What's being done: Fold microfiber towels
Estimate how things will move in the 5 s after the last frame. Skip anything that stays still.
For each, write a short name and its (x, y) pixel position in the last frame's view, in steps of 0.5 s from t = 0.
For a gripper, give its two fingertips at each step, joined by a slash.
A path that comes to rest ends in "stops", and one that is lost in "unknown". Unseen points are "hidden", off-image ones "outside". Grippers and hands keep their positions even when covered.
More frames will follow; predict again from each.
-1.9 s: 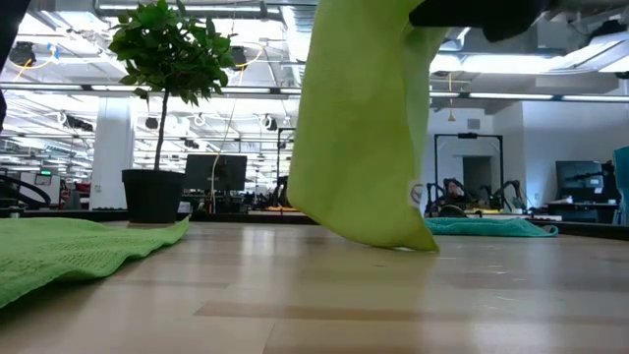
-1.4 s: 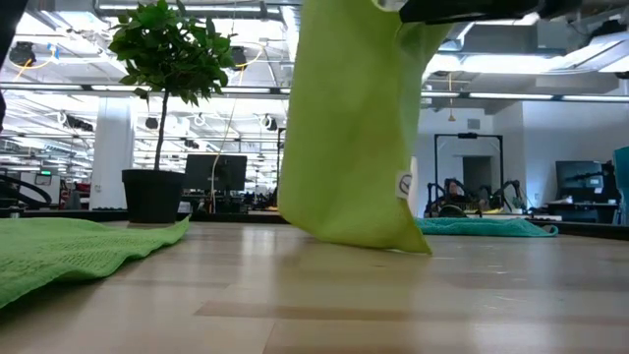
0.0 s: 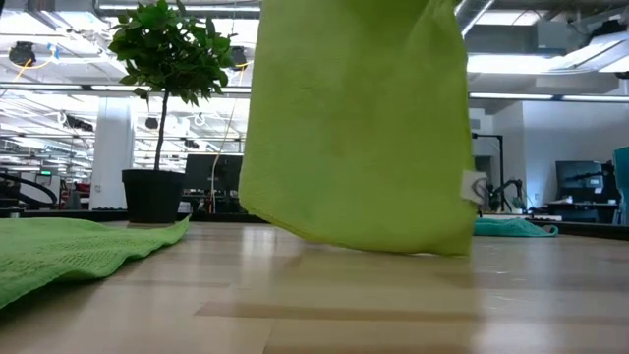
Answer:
yellow-green microfiber towel: (358, 116) (391, 133) (377, 147) (363, 161) (353, 171) (355, 162) (347, 151) (363, 157) (381, 172) (393, 202) (400, 211)
robot's left gripper: outside outside (238, 8)/(238, 8) (251, 66)/(251, 66) (286, 86)/(286, 86) (305, 73)/(305, 73) (281, 36)/(281, 36) (234, 56)/(234, 56) (184, 116)/(184, 116) (245, 155)/(245, 155) (271, 166)/(271, 166)
robot's right gripper: outside (462, 7)/(462, 7) (461, 18)/(461, 18) (426, 43)/(426, 43) (397, 104)/(397, 104) (380, 70)/(380, 70) (405, 87)/(405, 87) (478, 121)/(477, 121) (550, 155)/(549, 155) (516, 189)/(516, 189) (491, 201)/(491, 201)

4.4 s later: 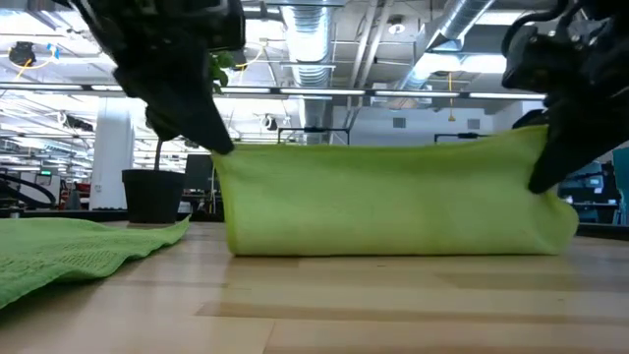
yellow-green microfiber towel: (391, 200) (399, 209) (407, 219) (412, 228) (406, 232) (404, 233) (403, 234) (398, 222) (403, 208) (424, 209) (435, 206)
robot's left gripper: (234, 153)/(234, 153) (270, 165)/(270, 165) (271, 169)/(273, 168) (270, 168)/(282, 162) (275, 178)/(274, 180) (284, 210)/(286, 217) (274, 242)/(276, 248) (309, 188)/(310, 189) (366, 152)/(366, 152) (401, 146)/(401, 146) (423, 126)/(423, 126)
robot's right gripper: (529, 189)/(529, 189) (490, 198)/(490, 198) (486, 202)/(486, 201) (484, 201)/(482, 198) (459, 165)/(460, 168) (463, 139)/(458, 148) (470, 141)/(463, 149) (485, 168)/(477, 172) (491, 241)/(485, 232) (487, 231)/(482, 225) (479, 152)/(473, 159)

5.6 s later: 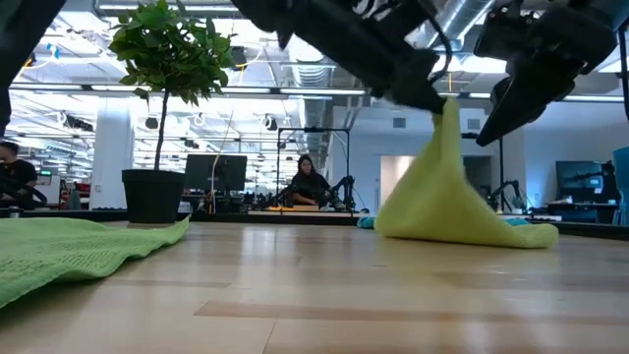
yellow-green microfiber towel: (448, 200) (450, 207) (452, 215) (461, 227) (464, 232) (464, 232) (479, 228) (505, 222) (543, 205) (597, 173) hidden
robot's left gripper: (445, 109)/(445, 109) (435, 133)/(435, 133) (442, 151)/(443, 152) (447, 147)/(457, 150) (421, 154)/(428, 164) (405, 142)/(413, 148) (407, 140)/(415, 146) (408, 139)/(418, 143) (413, 122)/(425, 124) (419, 104)/(433, 102) (418, 104)/(432, 102)
robot's right gripper: (488, 133)/(479, 143) (490, 133)/(480, 143) (492, 135)/(482, 145) (492, 136)/(483, 145) (512, 144)/(488, 148) (558, 233)/(514, 215) (548, 255)/(514, 235) (539, 225)/(537, 224) outside/(627, 145) outside outside

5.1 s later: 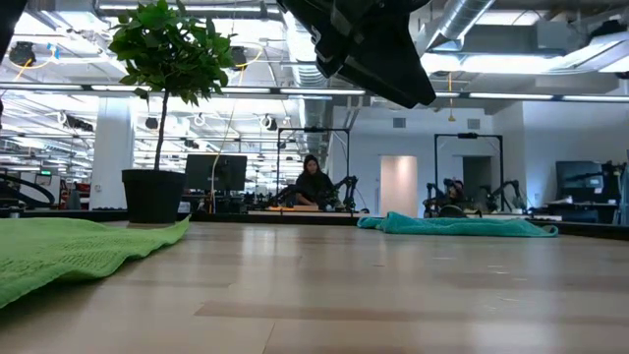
robot's left gripper: (418, 104)/(432, 101) (422, 99)/(438, 95) (422, 99)/(438, 96) (422, 99)/(437, 96) (406, 130)/(419, 129) (379, 180)/(394, 173) (386, 207)/(402, 200) (385, 221)/(401, 216) (389, 214)/(404, 211) (385, 214)/(396, 213) (388, 217)/(388, 217)

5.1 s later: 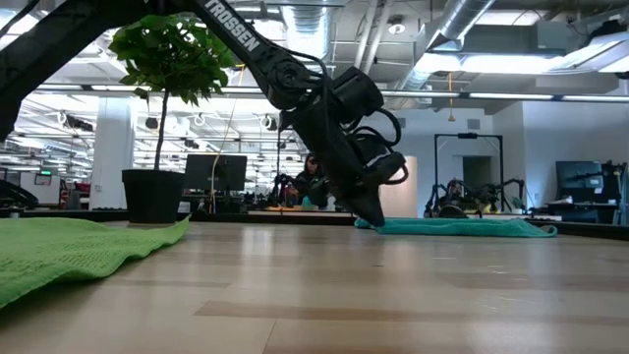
teal microfiber towel: (454, 227) (429, 229) (400, 233) (397, 233) (397, 233) (397, 233) (397, 233) (397, 233) (397, 233) (394, 228) (391, 222)
robot's left gripper: (383, 223)/(384, 223) (360, 215)/(360, 215) (301, 222)/(301, 222) (303, 222)/(304, 222) (303, 203)/(310, 203) (293, 158)/(299, 156) (292, 158)/(299, 156) (292, 157)/(299, 156) (291, 157)/(299, 155) (291, 157)/(301, 155) (336, 195)/(348, 197)
robot's right gripper: outside outside (617, 58)/(560, 72) (614, 119)/(557, 121) (575, 148)/(525, 138) (558, 217)/(517, 202) (549, 232)/(510, 219) (547, 232)/(505, 222) (557, 249)/(516, 237) (531, 243)/(526, 241) (495, 202)/(494, 202)

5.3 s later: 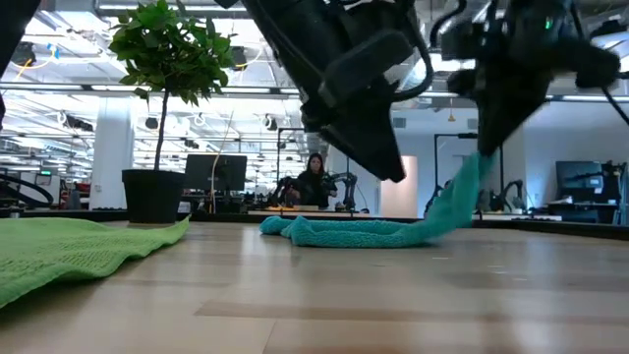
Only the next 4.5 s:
teal microfiber towel: (389, 219) (383, 199) (383, 198) (383, 198) (382, 198) (377, 195) (366, 187) (356, 179) (347, 149) (367, 159)
robot's left gripper: (388, 179)/(399, 182) (413, 147)/(429, 150) (405, 133)/(424, 134) (405, 191)/(424, 198) (343, 225)/(356, 240) (315, 231)/(324, 248) (293, 240)/(294, 241) (293, 132)/(293, 132) (293, 90)/(293, 90) (301, 88)/(301, 88)
robot's right gripper: (484, 155)/(483, 155) (453, 105)/(453, 105) (450, 102)/(450, 103) (451, 103)/(450, 103) (451, 103)/(450, 103) (450, 103)/(450, 103) (461, 107)/(460, 107) (459, 108)/(458, 108) (439, 83)/(439, 83) (451, 82)/(451, 82)

